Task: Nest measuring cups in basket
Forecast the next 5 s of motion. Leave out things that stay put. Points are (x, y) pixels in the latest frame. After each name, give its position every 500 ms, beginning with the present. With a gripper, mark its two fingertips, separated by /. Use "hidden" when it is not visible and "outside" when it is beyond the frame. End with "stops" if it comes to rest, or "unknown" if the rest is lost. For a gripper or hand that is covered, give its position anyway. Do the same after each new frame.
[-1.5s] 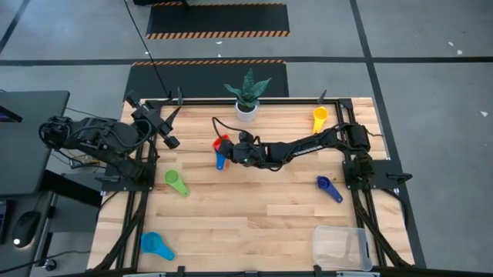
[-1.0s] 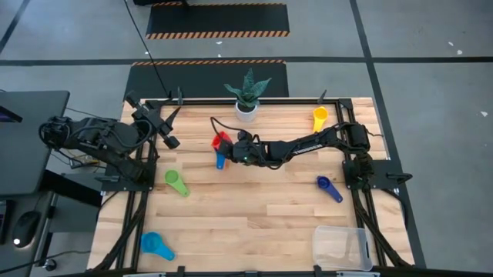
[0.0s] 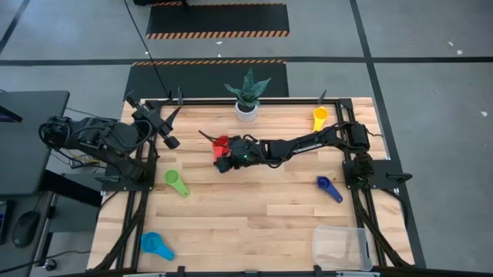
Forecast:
robot's left gripper: (173, 98)/(180, 106) (173, 98)/(180, 106) (173, 100)/(180, 108) (183, 135)/(186, 142) (162, 179)/(168, 182) (156, 215)/(164, 216) (154, 230)/(162, 231) (155, 237)/(163, 238) (160, 243)/(167, 245) (161, 241)/(163, 242) (164, 237)/(165, 237)
robot's right gripper: (214, 163)/(219, 161) (216, 172)/(220, 170) (218, 176)/(218, 176) (239, 164)/(239, 164) (259, 141)/(259, 141) (267, 136)/(267, 136) (266, 129)/(266, 129) (264, 123)/(264, 123) (262, 120)/(262, 120) (262, 120)/(262, 120) (271, 116)/(271, 116)

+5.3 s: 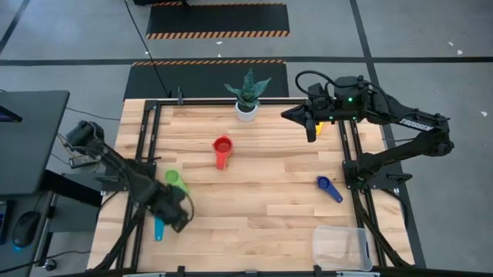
light blue measuring cup: (159, 221) (184, 173) (209, 151) (217, 150) (219, 151) stops
robot's left gripper: (170, 218)/(171, 219) (196, 170)/(196, 170) (220, 147)/(220, 147) (227, 152)/(227, 152) (225, 150)/(228, 153) (227, 143)/(230, 146) (229, 132)/(232, 136) (224, 127)/(228, 132) (218, 128)/(221, 132) (218, 127)/(220, 132) (216, 118)/(219, 123)
robot's right gripper: (281, 115)/(281, 115) (282, 115)/(282, 115) (282, 116)/(282, 116) (282, 116)/(282, 116) (282, 116)/(282, 116) (283, 117)/(283, 117) (303, 118)/(303, 118) (317, 114)/(318, 113) (314, 113)/(318, 110) (311, 122)/(317, 118) (310, 115)/(317, 113)

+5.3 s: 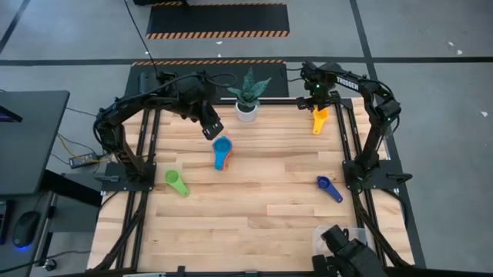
yellow measuring cup: (320, 119) (320, 119) (320, 119) (320, 119) (320, 119) (319, 119) (313, 125) (305, 133) (297, 142) (278, 142) (259, 141)
robot's left gripper: (215, 115)/(218, 120) (216, 115)/(219, 119) (216, 115)/(219, 119) (216, 115)/(219, 119) (216, 115)/(219, 119) (216, 115)/(219, 119) (216, 115)/(219, 119) (214, 112)/(218, 116) (206, 109)/(209, 113) (193, 113)/(195, 118) (193, 122)/(195, 126)
robot's right gripper: (311, 113)/(317, 111) (312, 117)/(318, 116) (311, 117)/(317, 116) (310, 116)/(316, 115) (311, 115)/(316, 115) (309, 118)/(312, 118) (314, 118)/(315, 118) (308, 119)/(308, 119) (288, 137)/(289, 137) (251, 144)/(251, 144) (245, 140)/(245, 140)

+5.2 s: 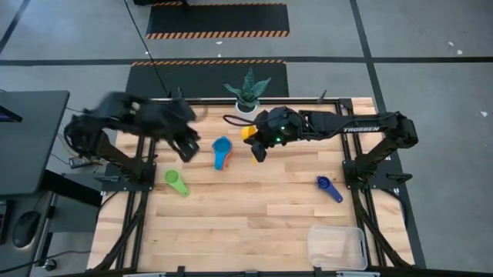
red measuring cup: (223, 150) (223, 150) (223, 150) (227, 151) (231, 152) (245, 151) (249, 151) stops
light blue measuring cup: (221, 152) (221, 152) (221, 152) (225, 152) (229, 153) (243, 152) (246, 151) stops
yellow measuring cup: (251, 141) (251, 139) (253, 136) (256, 134) (258, 131) (262, 128) (266, 130) (258, 142) (251, 148) (253, 150) (255, 152)
robot's left gripper: (197, 134)/(199, 138) (191, 145)/(194, 148) (195, 145)/(199, 148) (203, 141)/(205, 144) (216, 148)/(219, 151) (235, 152)/(237, 155) (226, 138)/(228, 142) (206, 135)/(208, 138) (198, 133)/(201, 137) stops
robot's right gripper: (245, 141)/(245, 140) (245, 141)/(245, 141) (248, 139)/(248, 139) (252, 134)/(252, 133) (253, 132)/(253, 131) (257, 129)/(257, 129) (264, 127)/(264, 127) (247, 139)/(248, 139) (244, 141)/(244, 141) (248, 143)/(248, 143) (248, 148)/(249, 148)

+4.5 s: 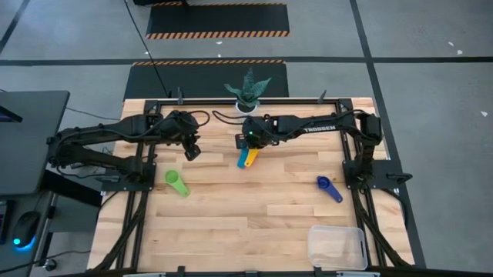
yellow measuring cup: (253, 150) (255, 152) (251, 157) (250, 157) (249, 157) stops
robot's left gripper: (198, 133)/(200, 136) (197, 133)/(200, 137) (197, 133)/(199, 137) (197, 133)/(199, 137) (197, 133)/(199, 137) (197, 133)/(199, 137) (197, 133)/(199, 137) (202, 147)/(205, 150) (220, 159)/(222, 163) (234, 167)/(235, 171) (238, 168)/(238, 172)
robot's right gripper: (248, 143)/(248, 143) (248, 148)/(249, 148) (242, 154)/(245, 154) (241, 154)/(244, 153) (237, 156)/(241, 155) (236, 145)/(239, 144) (252, 133)/(254, 132) (273, 134)/(273, 134) (266, 150)/(266, 150) (257, 165)/(257, 165) (251, 165)/(251, 165)

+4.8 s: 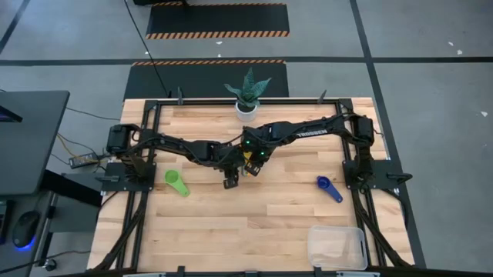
green measuring cup: (176, 182) (176, 182) (176, 182) (176, 182) (176, 182) (176, 182) (176, 182) (176, 183) (174, 183) (187, 168) (210, 147)
robot's left gripper: (238, 168)/(239, 172) (226, 167)/(227, 171) (195, 162)/(199, 164) (182, 174)/(184, 174) (169, 175)/(175, 175) (171, 171)/(177, 170) (175, 174)/(182, 173) (176, 178)/(182, 177) (176, 177)/(178, 177) (196, 173)/(196, 173) (220, 137)/(221, 137)
robot's right gripper: (252, 166)/(252, 166) (258, 155)/(258, 155) (264, 134)/(264, 134) (268, 131)/(268, 130) (266, 129)/(266, 129) (264, 128)/(264, 128) (263, 128)/(263, 127) (261, 125)/(261, 125) (257, 121)/(257, 121) (261, 114)/(261, 114) (275, 105)/(275, 105)

